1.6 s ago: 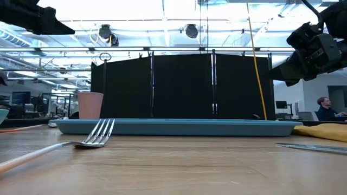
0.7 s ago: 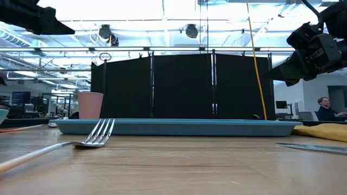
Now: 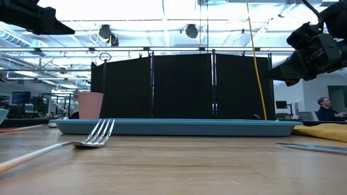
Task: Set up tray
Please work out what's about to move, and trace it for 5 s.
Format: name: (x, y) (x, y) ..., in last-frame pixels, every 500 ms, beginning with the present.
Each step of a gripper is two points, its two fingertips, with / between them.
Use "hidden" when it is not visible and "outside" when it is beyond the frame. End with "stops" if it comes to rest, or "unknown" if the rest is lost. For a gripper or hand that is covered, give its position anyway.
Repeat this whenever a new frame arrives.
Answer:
robot's left gripper: (75, 32)/(76, 32) (75, 32)/(76, 32) (75, 32)/(76, 32) (75, 32)/(76, 32) (75, 32)/(76, 32) (80, 25)/(81, 23) (81, 21)/(81, 18) (82, 16)/(81, 13) (90, 47)/(88, 43) (76, 66)/(70, 55) (46, 82)/(35, 75)
robot's right gripper: (265, 90)/(265, 90) (265, 90)/(265, 90) (265, 90)/(265, 90) (262, 86)/(262, 86) (260, 82)/(260, 82) (260, 80)/(260, 80) (260, 80)/(260, 80) (260, 80)/(260, 80) (260, 80)/(260, 80) (260, 83)/(260, 83) (260, 88)/(260, 88)

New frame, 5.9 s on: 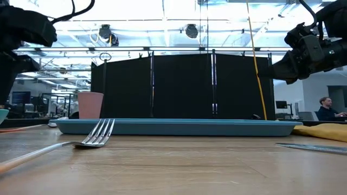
teal plate: (2, 117) (2, 117) (2, 117) (3, 120) (14, 101) (43, 60) (95, 53) (141, 62) (157, 87) (167, 104) (173, 113)
robot's left gripper: outside outside outside outside outside (20, 82)/(19, 82) (85, 79)/(86, 79) (110, 82)/(110, 82) (121, 100)/(122, 99) (130, 111)/(130, 111) (139, 113)/(140, 112)

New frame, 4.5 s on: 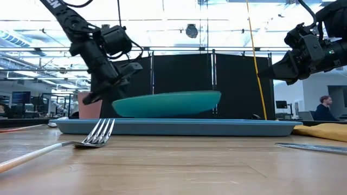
teal plate: (167, 104) (173, 113) (173, 117) stops
robot's left gripper: (130, 111)/(130, 111) (139, 113)/(140, 112) (136, 115)/(136, 115) (136, 115)/(137, 115) (134, 116)/(138, 114) (135, 106)/(142, 102) (138, 82)/(144, 78) (149, 55)/(154, 50) (142, 38)/(143, 29) (114, 5)/outside (106, 15)/(97, 1)
robot's right gripper: (260, 88)/(260, 88) (260, 88)/(260, 88) (260, 91)/(260, 91) (261, 93)/(261, 93) (261, 93)/(261, 93) (261, 93)/(261, 93) (261, 93)/(261, 93) (261, 93)/(261, 93) (262, 80)/(262, 80) (270, 64)/(267, 66) (282, 45)/(271, 54)

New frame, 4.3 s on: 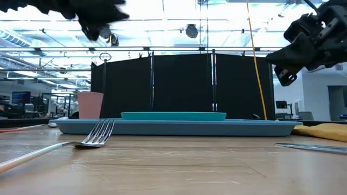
robot's left gripper: (128, 14)/(123, 1) (106, 12)/outside (105, 15)/(96, 0) (106, 16)/(97, 2) (104, 15)/(94, 1) (107, 17)/(99, 5) (107, 18)/(99, 6) (107, 22)/(98, 10) (107, 22)/(98, 10) (107, 24)/(98, 12) (107, 25)/(98, 13)
robot's right gripper: (266, 69)/(266, 70) (278, 51)/(268, 58) (307, 41)/(292, 53) outside outside outside outside outside outside outside outside

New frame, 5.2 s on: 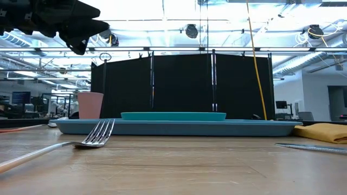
teal bowl: hidden hidden hidden (337, 54) (282, 62) (242, 79) (207, 80) (190, 88) (181, 91) (179, 99) (180, 107)
robot's left gripper: (107, 25)/(98, 13) (107, 25)/(98, 13) (106, 26)/(98, 14) (106, 26)/(98, 14) (106, 26)/(98, 14) (105, 31)/(97, 19) (101, 26)/(91, 13) (101, 26)/(91, 12) (100, 26)/(90, 11) (100, 26)/(90, 12) (98, 25)/(87, 11)
robot's right gripper: outside outside outside outside (286, 49)/(286, 49) (248, 70)/(248, 70) (214, 73)/(214, 73) (201, 82)/(201, 82) (195, 85)/(195, 85) (193, 90)/(193, 90) (197, 103)/(197, 103)

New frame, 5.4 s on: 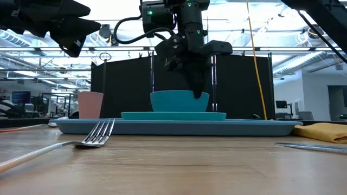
robot's left gripper: (98, 25)/(87, 11) (98, 28)/(87, 14) (98, 28)/(87, 14) (98, 28)/(87, 14) (103, 33)/(96, 20) (124, 36)/(123, 25) (129, 45)/(133, 41) (110, 58)/(115, 55) (99, 80)/(105, 79) (96, 88)/(101, 88) (98, 90)/(103, 90)
robot's right gripper: (197, 103)/(197, 103) (198, 102)/(196, 103) (198, 103)/(191, 102) (191, 80)/(185, 80) (175, 42)/(170, 48) (184, 11)/(177, 19) (214, 19)/(202, 29) (228, 15)/(212, 25) (227, 14)/(212, 24) (228, 20)/(213, 30) (228, 23)/(213, 33)

